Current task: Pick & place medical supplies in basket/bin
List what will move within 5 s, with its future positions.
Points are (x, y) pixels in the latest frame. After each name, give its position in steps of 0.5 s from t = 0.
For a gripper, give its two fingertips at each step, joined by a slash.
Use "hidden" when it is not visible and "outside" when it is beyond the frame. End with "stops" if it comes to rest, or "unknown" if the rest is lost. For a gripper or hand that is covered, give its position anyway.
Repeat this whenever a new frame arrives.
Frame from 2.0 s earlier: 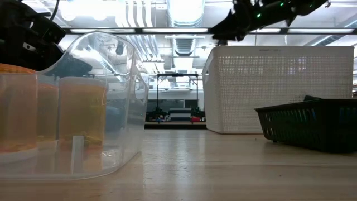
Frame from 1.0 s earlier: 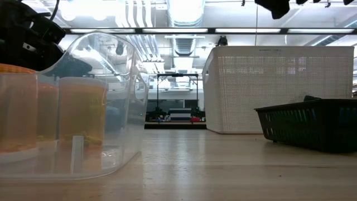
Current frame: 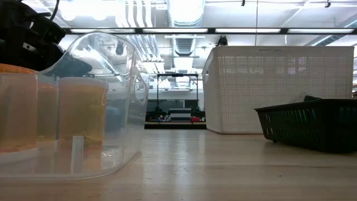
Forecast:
left gripper: (91, 69)/(91, 66) (91, 69)/(91, 66) (91, 69)/(91, 66) (91, 69)/(91, 66) (91, 69)/(91, 66) (91, 69)/(91, 66) (91, 69)/(91, 66) (91, 69)/(91, 66) (91, 69)/(91, 66) (92, 60)/(92, 58) (93, 47)/(93, 45)

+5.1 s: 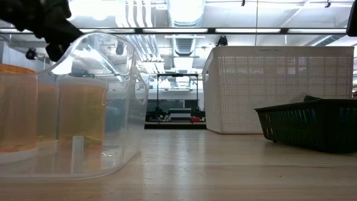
left gripper: (94, 44)/(94, 42) (105, 35)/(106, 33) (103, 41)/(106, 39) (75, 73)/(89, 69) (54, 84)/(86, 77) (47, 92)/(85, 85) (45, 107)/(84, 100) (45, 116)/(83, 110) (45, 126)/(81, 120) (56, 126)/(70, 123) (83, 99)/(91, 97)

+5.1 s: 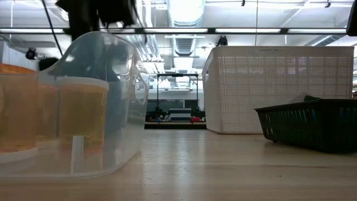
dark blue cloth: (100, 100) (156, 37) (178, 15) (215, 7) (230, 10) (233, 25) (235, 43) (237, 61) hidden hidden hidden
left gripper: (89, 92)/(97, 90) (135, 18)/(141, 17) (166, 2)/(172, 0) (200, 0)/(205, 0) (223, 4)/(228, 1) (228, 20)/(232, 17) (229, 39)/(232, 36) (230, 58)/(233, 54) (226, 64)/(234, 55) (222, 68)/(235, 52) (220, 70)/(237, 51)

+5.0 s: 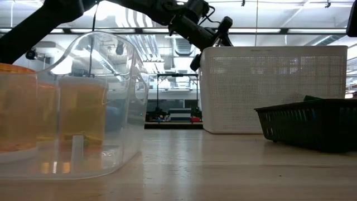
left gripper: (220, 70)/(237, 51) (219, 65)/(237, 47) (223, 36)/(236, 24) (215, 4)/(218, 0) (177, 5)/(177, 1) (138, 6)/(136, 2) (115, 14)/(113, 11) (102, 27)/(100, 24) (92, 39)/(90, 36) (90, 46)/(88, 43) (89, 47)/(88, 44)

